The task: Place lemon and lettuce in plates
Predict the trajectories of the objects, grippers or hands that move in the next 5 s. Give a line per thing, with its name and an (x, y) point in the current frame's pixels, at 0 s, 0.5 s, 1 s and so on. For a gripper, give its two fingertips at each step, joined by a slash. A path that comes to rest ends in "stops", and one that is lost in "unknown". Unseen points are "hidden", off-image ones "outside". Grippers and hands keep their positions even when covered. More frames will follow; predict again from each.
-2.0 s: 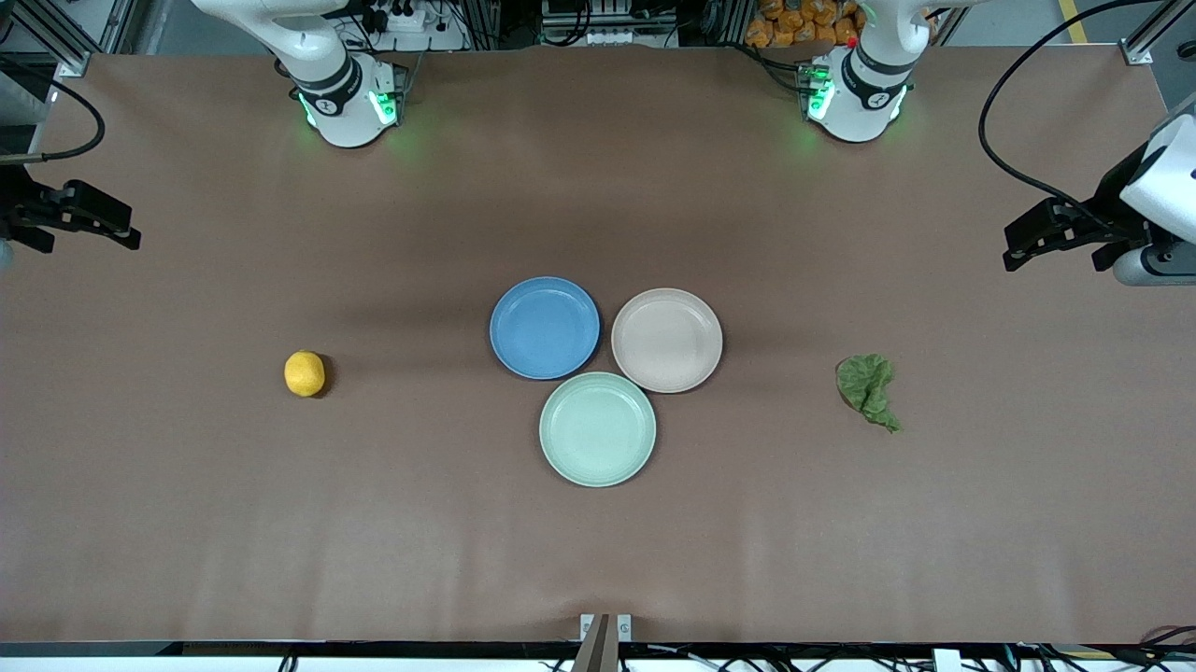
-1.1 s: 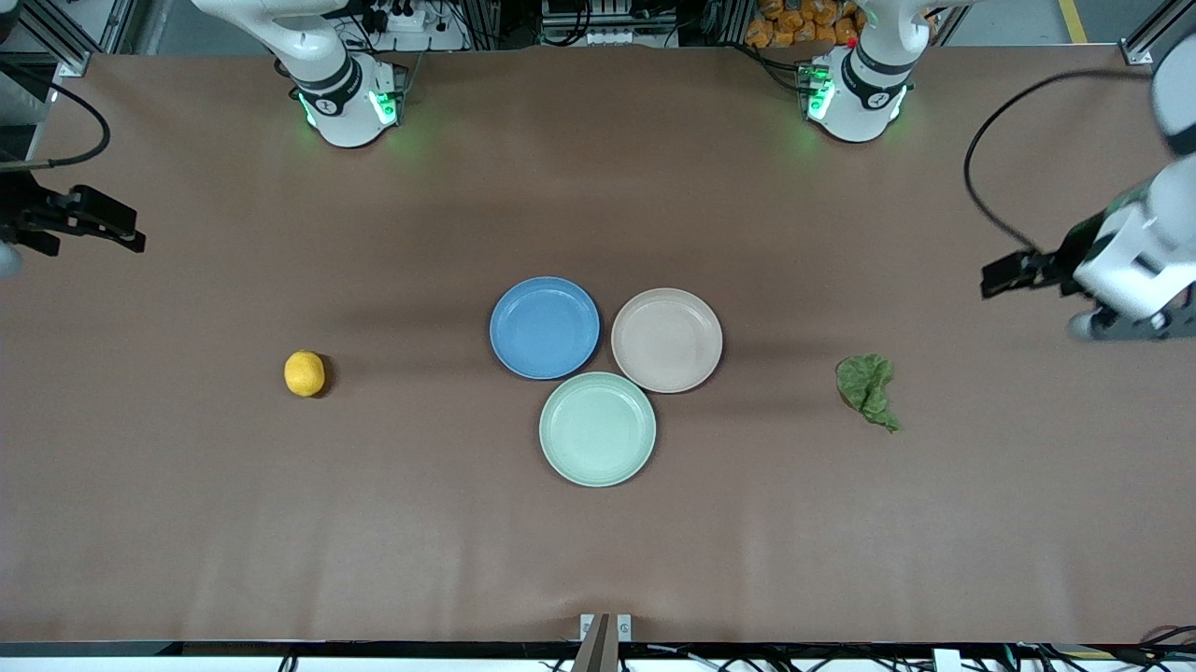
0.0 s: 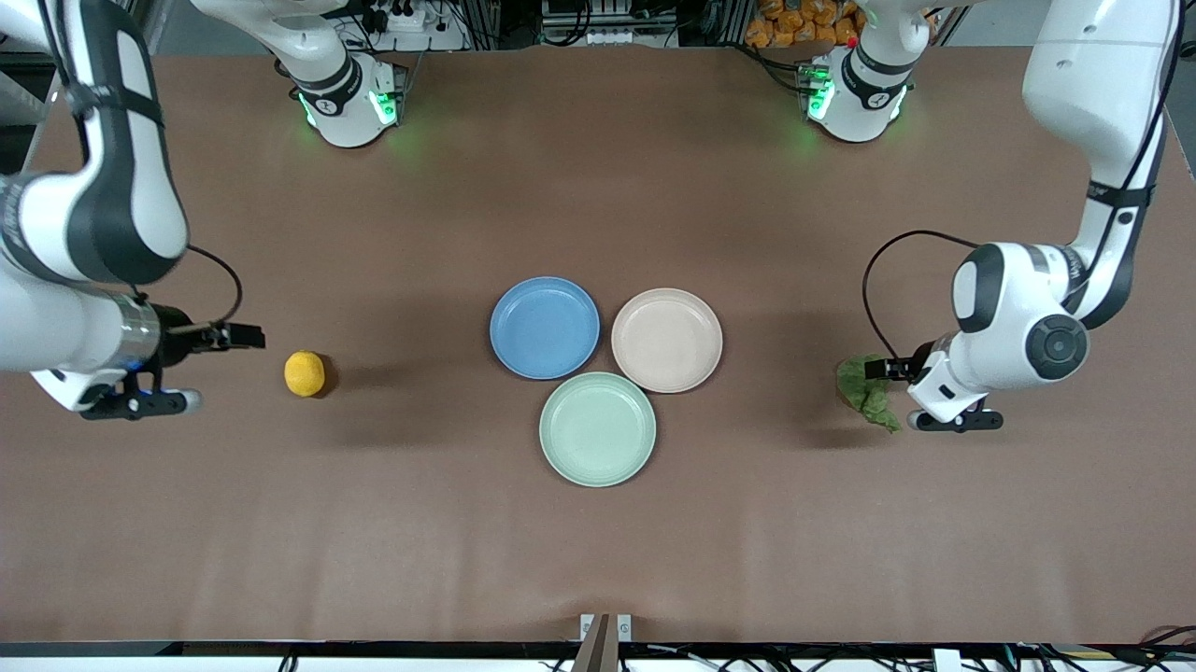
yellow lemon: (305, 373) (305, 373) (305, 373) (305, 375) (304, 376) (309, 376) (359, 369) (448, 353) (513, 334) (541, 341) (545, 338)
green lettuce leaf: (867, 388) (867, 388) (871, 389) (877, 393) (880, 396) (869, 395) (836, 389) (789, 376) (725, 358) (697, 356) (684, 355)
robot's left gripper: (871, 375)/(921, 373) (855, 382)/(900, 381) (852, 382)/(880, 382) (870, 388)/(871, 388) (875, 389)/(876, 389) (858, 384)/(860, 384) (824, 382)/(825, 382) (774, 370)/(775, 370) (715, 353)/(716, 352) (686, 357)/(687, 357) (669, 354)/(670, 354)
robot's right gripper: (200, 345)/(259, 340) (229, 370)/(282, 364) (257, 378)/(307, 373) (273, 381)/(321, 376) (286, 381)/(325, 377) (296, 382)/(326, 379) (352, 373)/(382, 372) (441, 353)/(473, 352) (498, 336)/(528, 332) (526, 345)/(555, 340) (523, 343)/(564, 336)

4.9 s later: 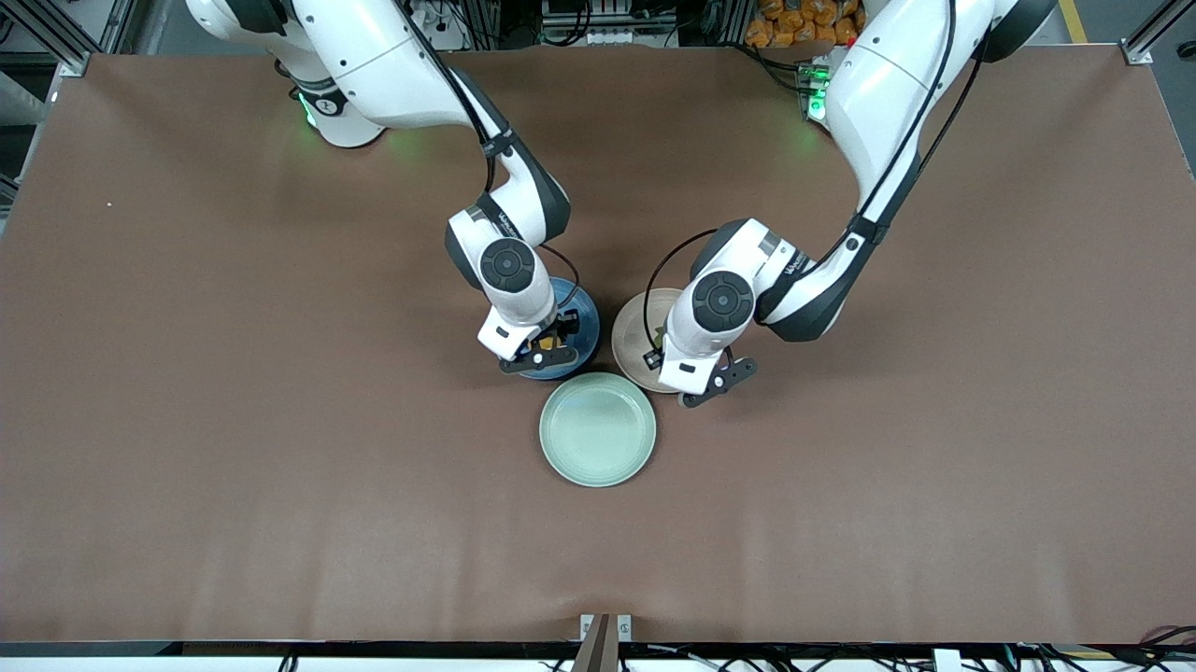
robot's left gripper: (670, 354)/(671, 353) (662, 357)/(672, 350) (662, 381)/(704, 357) (740, 391)/(795, 373) (861, 356)/(928, 340) (912, 287)/(989, 275) (966, 248)/(1045, 242) (980, 224)/(1059, 217) (983, 218)/(1062, 211) (989, 227)/(1070, 224) (992, 228)/(1075, 227)
robot's right gripper: (529, 342)/(561, 336) (510, 348)/(557, 341) (479, 364)/(530, 359) (415, 384)/(467, 377) (323, 411)/(378, 400) (236, 406)/(294, 395) (191, 352)/(253, 342) (150, 297)/(215, 288) (105, 251)/(172, 243) (58, 223)/(131, 218) (52, 206)/(126, 203)

